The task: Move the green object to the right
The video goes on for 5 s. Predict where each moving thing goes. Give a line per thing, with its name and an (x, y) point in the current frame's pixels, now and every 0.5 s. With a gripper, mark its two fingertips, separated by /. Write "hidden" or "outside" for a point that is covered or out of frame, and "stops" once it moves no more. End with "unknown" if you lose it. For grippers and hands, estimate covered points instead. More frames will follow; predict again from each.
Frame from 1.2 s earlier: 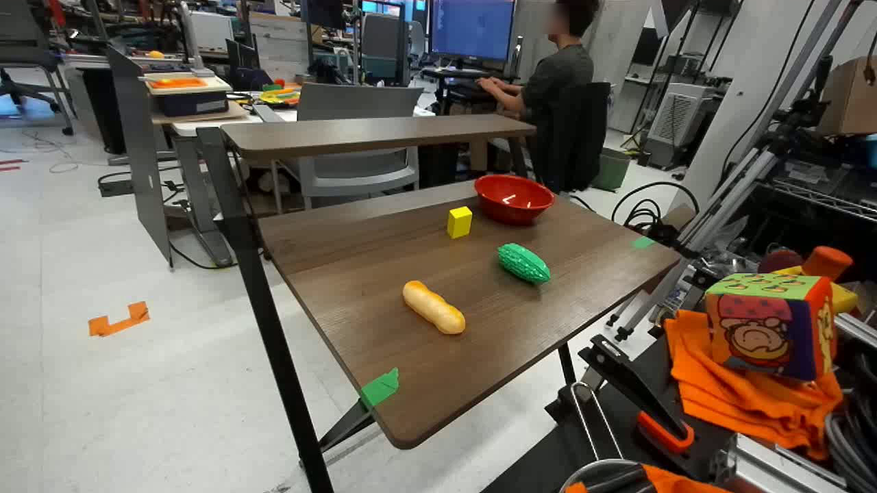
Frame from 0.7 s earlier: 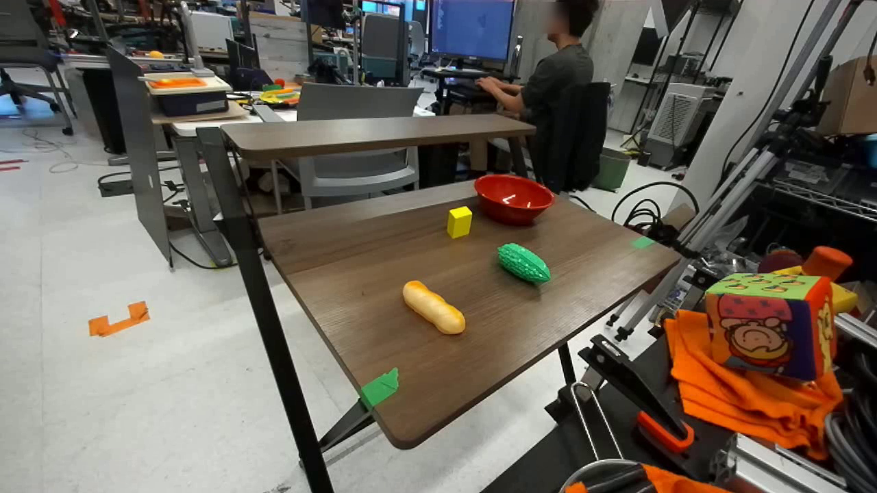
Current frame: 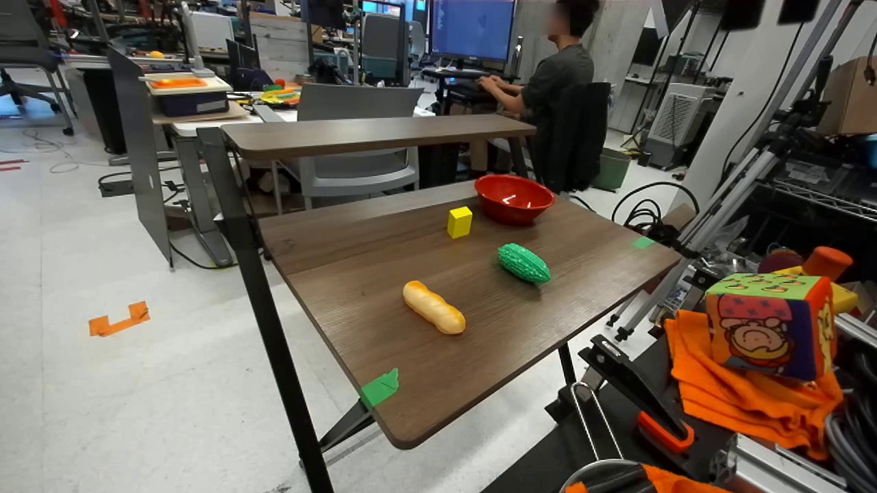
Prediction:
green bumpy toy gourd: (523, 263) (523, 263) (523, 263) (523, 263) (530, 254) (546, 233) (588, 208) (642, 194) (635, 214) (614, 235) (614, 245)
gripper: (797, 21)/(746, 28) (645, 137)/(584, 148) (572, 209)/(512, 221) (554, 247)/(498, 264) (537, 266)/(501, 280) (536, 256)/(510, 268) (606, 209)/(586, 223) (652, 191)/(639, 207) (643, 222)/(626, 236) (626, 241)/(605, 252) (635, 235)/(597, 254)

